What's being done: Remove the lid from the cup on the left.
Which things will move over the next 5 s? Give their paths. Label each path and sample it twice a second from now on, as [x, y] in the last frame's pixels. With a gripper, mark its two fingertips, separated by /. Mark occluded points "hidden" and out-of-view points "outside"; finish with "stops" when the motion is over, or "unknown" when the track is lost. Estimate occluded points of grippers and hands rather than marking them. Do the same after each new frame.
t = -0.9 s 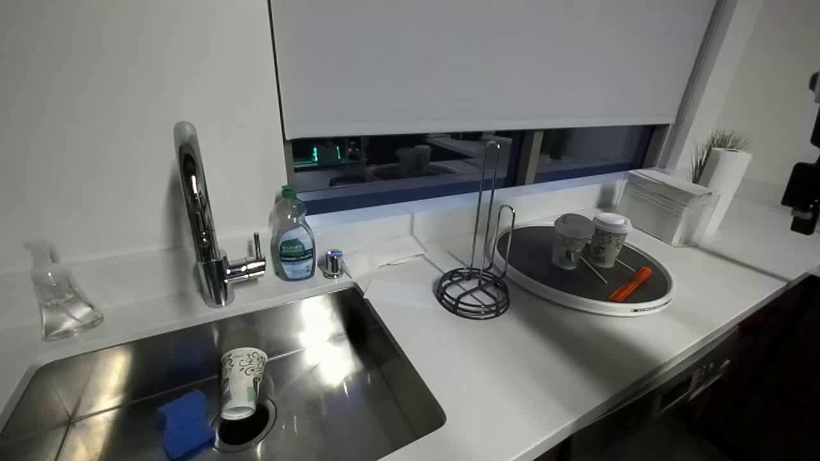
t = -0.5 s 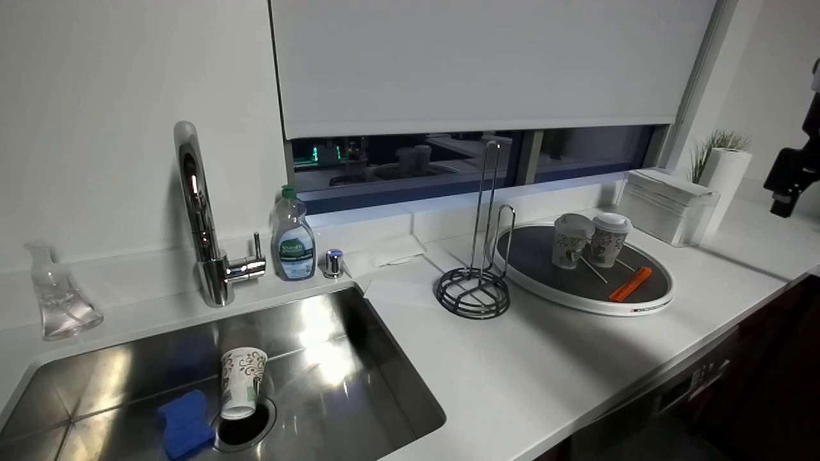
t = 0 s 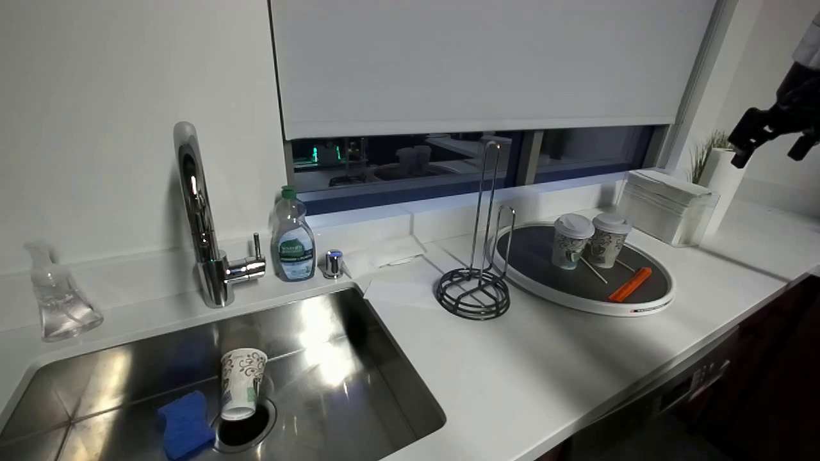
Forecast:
gripper: [796, 157]/[740, 165] [789, 154]/[735, 163] [669, 142]/[632, 145] [661, 142]/[624, 144] [626, 171]/[592, 177] [620, 180]/[585, 188] [603, 195]/[565, 201] [587, 207]/[550, 211] [579, 208]/[543, 212] [569, 221]/[544, 223] [571, 217]/[549, 219]

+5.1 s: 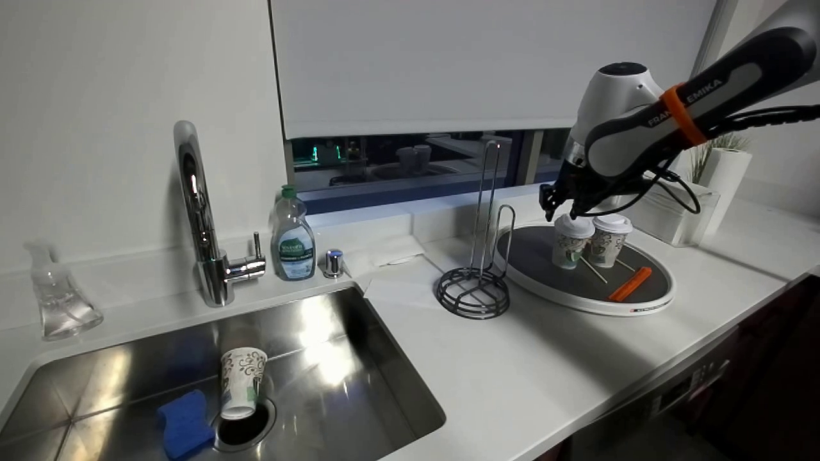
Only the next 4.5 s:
white cup lid: [574, 225] [574, 225] [572, 225] [561, 224] [545, 223] [550, 239] [571, 266] [577, 278] [578, 285] [578, 286]
gripper: [571, 216]/[549, 218] [568, 220]/[549, 222] [561, 225]/[558, 225] [561, 206]/[558, 206] [541, 206]/[538, 207] [544, 237]/[541, 237] [568, 263]/[565, 263] [568, 268]/[556, 269] [572, 243]/[540, 245] [575, 256]/[544, 264]

